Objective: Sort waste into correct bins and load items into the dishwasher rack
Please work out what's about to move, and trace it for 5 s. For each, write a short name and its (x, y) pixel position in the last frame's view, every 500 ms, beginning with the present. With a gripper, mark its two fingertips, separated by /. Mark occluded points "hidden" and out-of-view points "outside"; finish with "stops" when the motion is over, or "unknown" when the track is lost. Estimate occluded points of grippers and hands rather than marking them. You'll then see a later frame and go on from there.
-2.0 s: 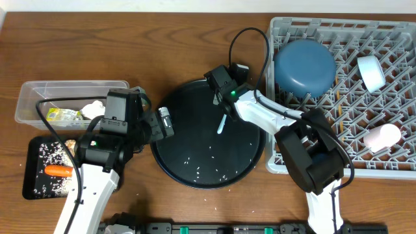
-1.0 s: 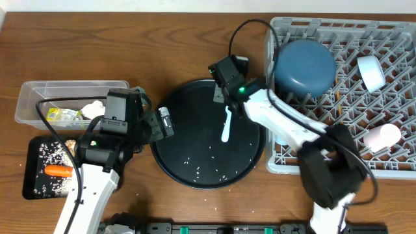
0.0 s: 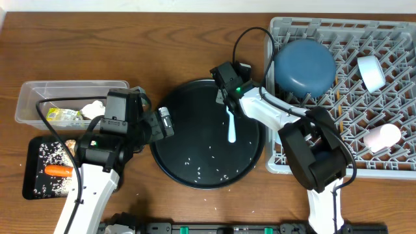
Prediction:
light blue plastic knife: (229, 117) (227, 113) (225, 118) (225, 118) (225, 118) (220, 110) (231, 125) (231, 126) (232, 129) (233, 125) (235, 126)
round black tray: (207, 134) (207, 135) (207, 135) (207, 135) (207, 136) (205, 140) (205, 142) (205, 142) (204, 142) (200, 142) (200, 144)
robot's right gripper: (232, 94)/(232, 94) (230, 92)/(230, 92) (230, 95)/(230, 95) (227, 92)/(227, 92) (224, 93)/(227, 94) (224, 98)/(224, 98) (222, 98)/(222, 98) (236, 98)/(242, 98) (236, 137)/(243, 136) (235, 143)/(240, 142) (237, 145)/(237, 145)

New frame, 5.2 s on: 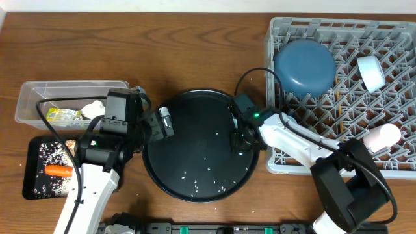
light blue plastic knife: (236, 127) (266, 99) hidden hidden (350, 104) stops
robot's right gripper: (240, 147)/(240, 147) (276, 124)/(276, 124) (349, 106)/(349, 106) (348, 110)/(366, 112) (329, 91)/(364, 98) (327, 87)/(362, 95) (327, 87)/(362, 94) (327, 87)/(362, 94) (327, 87)/(362, 94) (333, 86)/(370, 93) (335, 126)/(385, 119)

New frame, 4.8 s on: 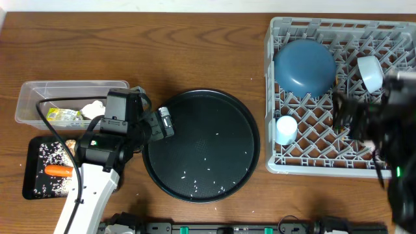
robot's left gripper: (144, 128)/(174, 118) (144, 128)/(174, 118) (143, 128)/(174, 118) (143, 128)/(174, 118) (144, 128)/(174, 118) (144, 128)/(174, 118) (144, 128)/(174, 118) (144, 128)/(174, 118) (126, 128)/(159, 122) (99, 175)/(134, 171) (106, 162)/(138, 155)
robot's right gripper: (335, 96)/(380, 98) (345, 182)/(399, 169) (321, 149)/(367, 140) (305, 128)/(343, 123) (305, 131)/(339, 133) stops

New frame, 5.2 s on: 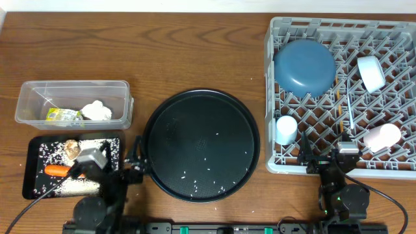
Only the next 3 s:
robot's left gripper: (111, 139)/(141, 134) (121, 136)/(149, 131) (113, 133)/(147, 134) stops

